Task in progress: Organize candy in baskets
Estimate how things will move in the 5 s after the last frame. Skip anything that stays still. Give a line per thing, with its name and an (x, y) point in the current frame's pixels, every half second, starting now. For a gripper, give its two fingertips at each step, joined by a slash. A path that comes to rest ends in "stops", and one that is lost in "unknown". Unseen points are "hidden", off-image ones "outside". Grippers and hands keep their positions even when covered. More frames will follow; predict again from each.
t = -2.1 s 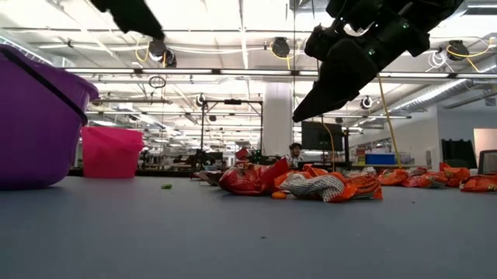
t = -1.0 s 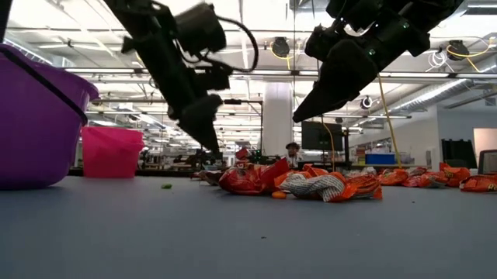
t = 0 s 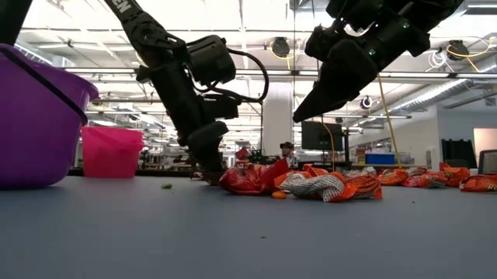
brown wrapped candy bar: (217, 177) (211, 143) (176, 71) (115, 70) (53, 69) hidden hidden hidden hidden hidden hidden
robot's left gripper: (218, 179)/(219, 179) (216, 141)/(217, 141) (164, 52)/(163, 50) (64, 56)/(63, 53) (25, 61)/(22, 59) (37, 65)/(35, 63) (60, 69)/(52, 56) (149, 23)/(146, 12) (179, 74)/(183, 66) (221, 114)/(229, 113) (235, 150)/(246, 153)

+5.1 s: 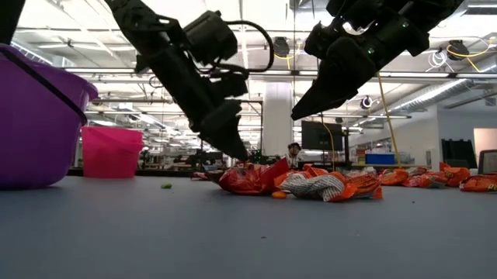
brown wrapped candy bar: (241, 173) (241, 173) (241, 173) (236, 151) (200, 83) (135, 75) (70, 67) (44, 65) hidden hidden hidden
robot's left gripper: (235, 156)/(246, 159) (237, 166)/(244, 169) (239, 172)/(241, 174) (228, 145)/(229, 145) (191, 81)/(190, 79) (92, 59)/(88, 54) (29, 63)/(25, 59) (39, 69)/(34, 62) (79, 68)/(73, 50) (159, 60)/(158, 49) (204, 115)/(207, 114)

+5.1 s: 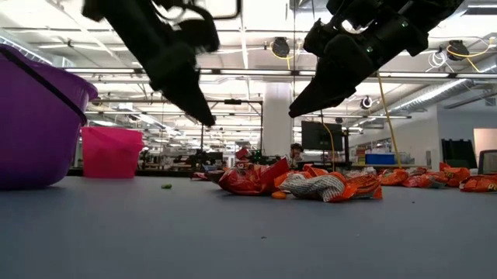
brown wrapped candy bar: (232, 178) (232, 178) (233, 179) (229, 161) (214, 115) (173, 67) (85, 49) (28, 67) hidden hidden hidden
robot's left gripper: (211, 125)/(214, 126) (227, 162)/(230, 163) (229, 177)/(231, 180) (231, 177)/(231, 178) (221, 130)/(221, 130) (172, 59)/(170, 55) (79, 34)/(76, 26) (10, 92)/(7, 88) (25, 97)/(19, 86) (91, 53)/(80, 31) (173, 47)/(174, 41)

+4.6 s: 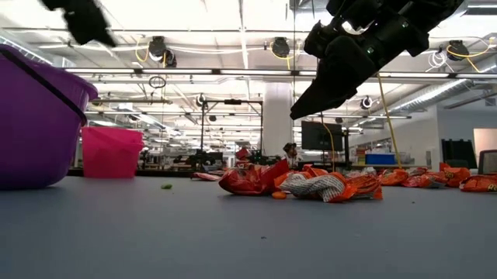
brown wrapped candy bar: (220, 174) (220, 174) (220, 174) (220, 174) (220, 174) (220, 174) (220, 146) (219, 118) (219, 91) (139, 64) (75, 52)
robot's left gripper: (120, 45)/(113, 28) (182, 59)/(184, 55) (211, 114)/(217, 114) (213, 144)/(221, 146) (213, 162)/(222, 165) (207, 172)/(214, 175) (210, 173)/(213, 174) (215, 153)/(218, 154) (212, 91)/(214, 90) (149, 57)/(148, 53) (59, 45)/(55, 40)

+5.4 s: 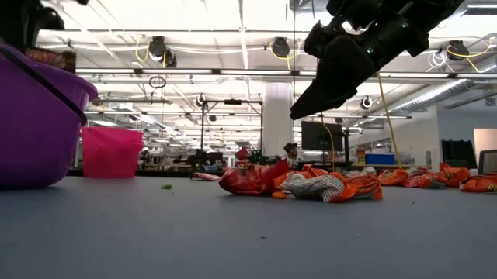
red Skittles packet: hidden hidden hidden hidden hidden hidden hidden hidden (262, 98) (257, 90) (249, 77)
robot's left gripper: (23, 62)/(17, 58) (41, 76)/(29, 71) (106, 33)/(89, 19) (176, 17)/(167, 9) (189, 60)/(178, 55) (206, 70)/(201, 64) (210, 70)/(206, 64) (213, 72)/(209, 67) (232, 82)/(226, 88) (239, 78)/(235, 82) (242, 67)/(241, 68)
robot's right gripper: (292, 111)/(292, 117) (291, 109)/(291, 115) (291, 109)/(290, 115) (291, 109)/(290, 115) (291, 150)/(291, 146) (298, 191)/(299, 183) (300, 190)/(300, 189) (288, 147)/(288, 147) (280, 109)/(280, 109) (272, 85)/(272, 85) (263, 72)/(263, 72)

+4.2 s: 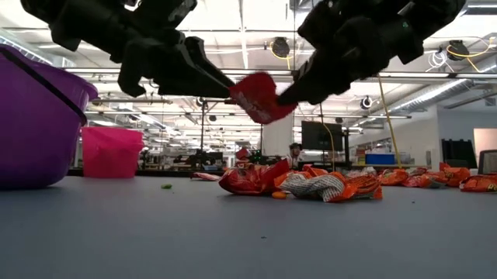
red Skittles packet: (262, 98) (254, 85) (246, 72) (171, 49) hidden hidden hidden hidden hidden hidden hidden
robot's left gripper: (234, 85)/(229, 92) (242, 70)/(238, 72) (240, 67)/(240, 67) (179, 55)/(176, 53) outside outside outside outside outside outside outside
robot's right gripper: (278, 98)/(278, 98) (267, 77)/(267, 77) (263, 68)/(262, 71) (277, 67)/(274, 71) (278, 76)/(275, 80) (278, 81)/(274, 83) (276, 86)/(273, 89) (281, 81)/(278, 85) (288, 72)/(280, 84) (289, 59)/(280, 74) (290, 1)/(278, 23)

